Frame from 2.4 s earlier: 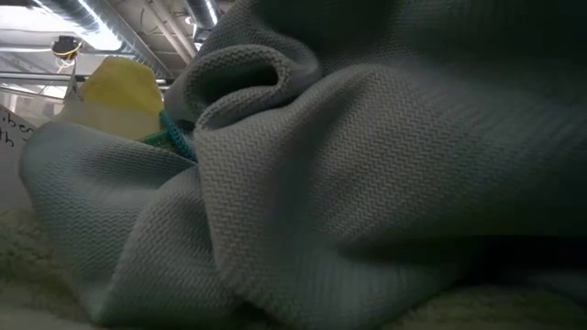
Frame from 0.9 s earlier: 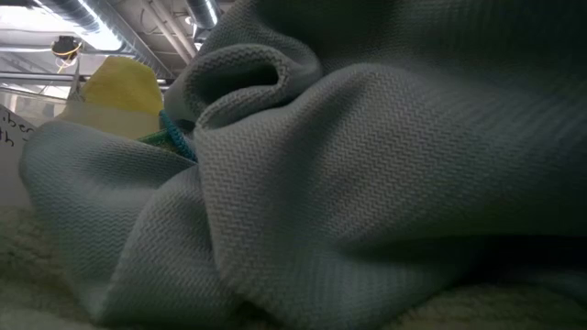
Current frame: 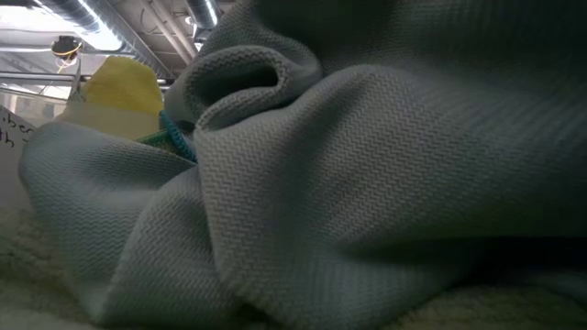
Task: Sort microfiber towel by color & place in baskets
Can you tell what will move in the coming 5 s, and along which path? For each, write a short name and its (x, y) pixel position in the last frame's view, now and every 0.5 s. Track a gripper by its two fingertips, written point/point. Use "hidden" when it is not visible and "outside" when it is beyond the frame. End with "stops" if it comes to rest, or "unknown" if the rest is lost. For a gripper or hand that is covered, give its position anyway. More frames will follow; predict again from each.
fluffy yellow towel: hidden hidden hidden (140, 39) (89, 59) (76, 63) (72, 66) (75, 68) (78, 70) stops
robot's left gripper: outside (61, 20)/(45, 5) (59, 47)/(43, 33) (57, 46)/(41, 31) (56, 44)/(39, 29) (56, 43)/(39, 28) (56, 42)/(38, 27) (51, 20)/outside (81, 24)/(65, 3) stops
robot's right gripper: (433, 112)/(433, 112) outside outside outside outside (134, 56)/(137, 58) (122, 52)/(129, 57) (138, 25)/(158, 47) outside/(228, 9) (311, 72)/(313, 74) (327, 115)/(325, 114)

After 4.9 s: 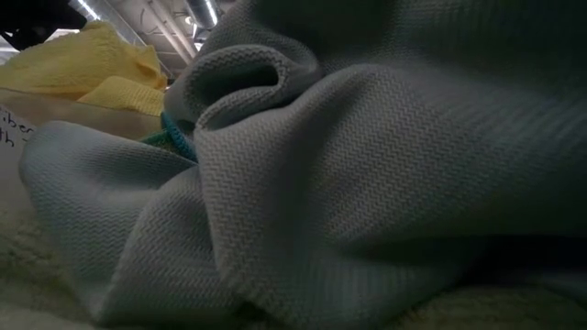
fluffy yellow towel: (80, 71) (80, 71) (80, 71) (80, 71) (80, 71) (80, 71) (80, 71) (80, 71) (78, 77) (78, 99) (79, 112)
robot's left gripper: (82, 24)/(67, 3) (82, 24)/(67, 3) (82, 24)/(67, 3) (87, 22)/(74, 2) (92, 21)/(79, 2) (98, 20)/(88, 1) (98, 19)/(88, 0) (98, 2)/outside (108, 14)/outside (119, 116)/(113, 109) (98, 189)/(92, 188)
robot's right gripper: (322, 105)/(321, 106) (326, 142)/(323, 139) (328, 150)/(326, 148) (323, 122)/(323, 122) (290, 34)/(290, 34) outside outside (263, 21)/(263, 22) (257, 95)/(257, 95) (256, 93)/(257, 95) (274, 18)/(274, 27)

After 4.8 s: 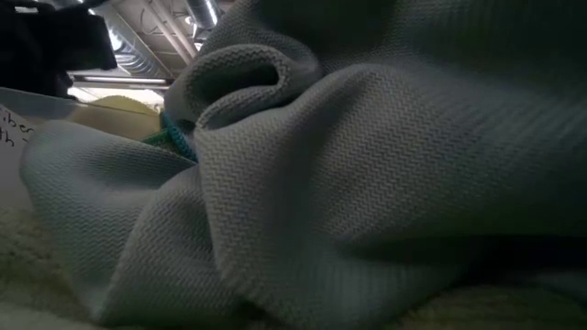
fluffy yellow towel: (83, 119) (75, 102) (79, 103) (84, 108) stops
robot's left gripper: (98, 180)/(92, 178) (102, 154)/(96, 147) (107, 72)/(97, 52) (109, 70)/(99, 50) (114, 70)/(105, 51) (114, 70)/(105, 52) (115, 70)/(106, 52) (129, 69)/(122, 53) stops
robot's right gripper: (264, 52)/(264, 59) (302, 20)/(301, 27) (319, 74)/(321, 79) (326, 142)/(330, 144) (324, 172)/(328, 172) (327, 181)/(330, 182) (330, 170)/(330, 171) (334, 105)/(334, 105) (340, 36)/(340, 36) (344, 1)/(344, 1) outside

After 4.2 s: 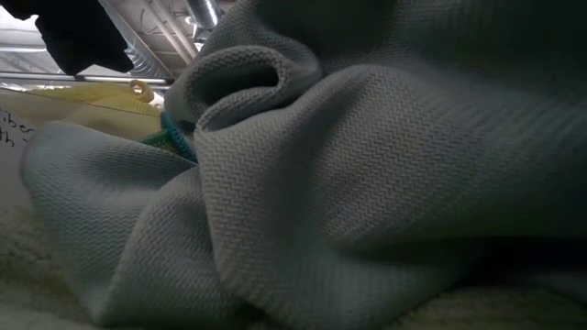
robot's right gripper: (342, 14)/(342, 14) (349, 3)/(349, 3) outside outside (358, 25)/(358, 25) (346, 54)/(346, 54) (357, 133)/(357, 133) (362, 159)/(363, 160) (364, 158)/(365, 158) (368, 100)/(370, 107) (413, 64)/(403, 77)

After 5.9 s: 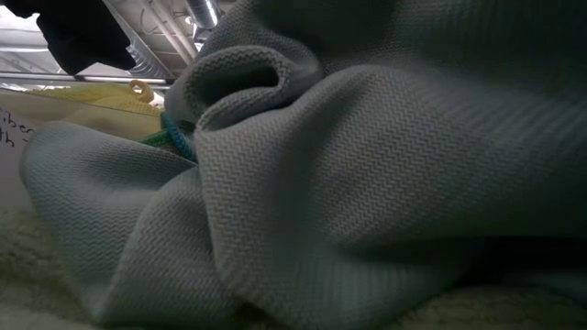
robot's left gripper: (134, 66)/(128, 49) (134, 66)/(128, 49) (134, 66)/(128, 49) (135, 64)/(129, 46) (140, 63)/(135, 46) (143, 57)/(138, 39) (145, 52)/(140, 33) (149, 52)/(145, 34) (156, 52)/(153, 36) stops
robot's right gripper: (539, 151)/(507, 152) (533, 155)/(505, 157) (535, 173)/(532, 173) (456, 66)/(455, 67) outside outside (303, 65)/(302, 65) (299, 105)/(298, 106) (296, 106)/(293, 105) (330, 23)/(327, 43) (502, 30)/(467, 52)

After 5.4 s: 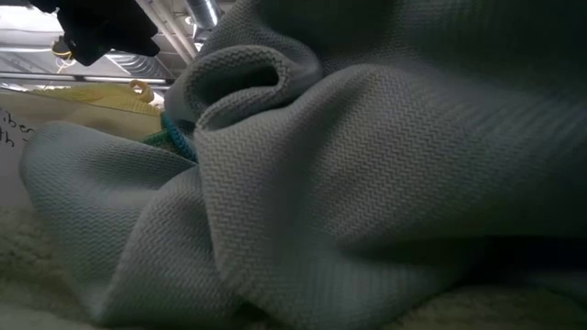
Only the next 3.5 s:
robot's left gripper: (158, 52)/(155, 36) (158, 52)/(155, 36) (158, 52)/(155, 36) (170, 18)/outside outside outside outside outside
robot's right gripper: (578, 144)/(527, 150) (576, 179)/(532, 175) (555, 176)/(543, 174) (528, 139)/(526, 139) outside outside outside outside

